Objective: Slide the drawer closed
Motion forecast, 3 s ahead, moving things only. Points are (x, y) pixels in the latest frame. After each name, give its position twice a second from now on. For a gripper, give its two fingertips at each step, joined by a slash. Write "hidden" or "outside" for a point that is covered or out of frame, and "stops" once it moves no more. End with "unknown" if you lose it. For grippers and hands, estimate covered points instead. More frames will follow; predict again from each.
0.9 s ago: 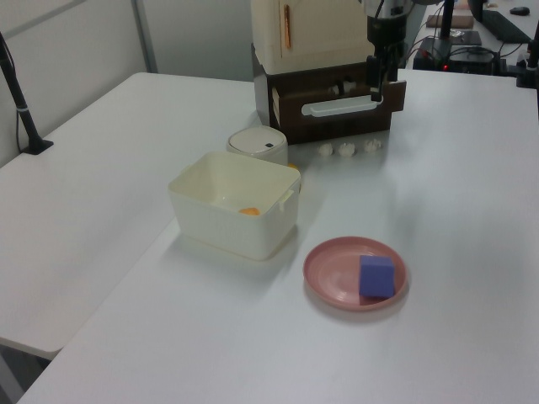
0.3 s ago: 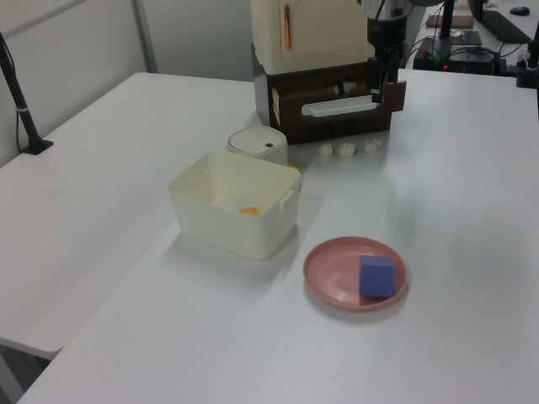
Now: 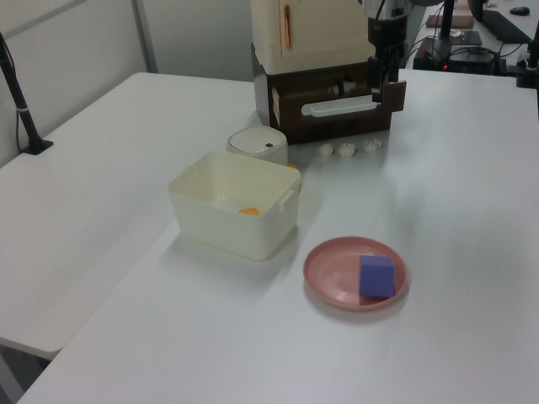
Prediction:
dark brown drawer with white handle: (334, 96) (334, 96) (334, 96) (332, 93) (329, 85) (326, 80) (325, 78)
gripper: (393, 82)/(379, 100) (391, 87)/(379, 102) (374, 98)/(365, 101) (359, 126)/(349, 128) (349, 111)/(340, 112) (352, 96)/(343, 97) (365, 90)/(348, 99)

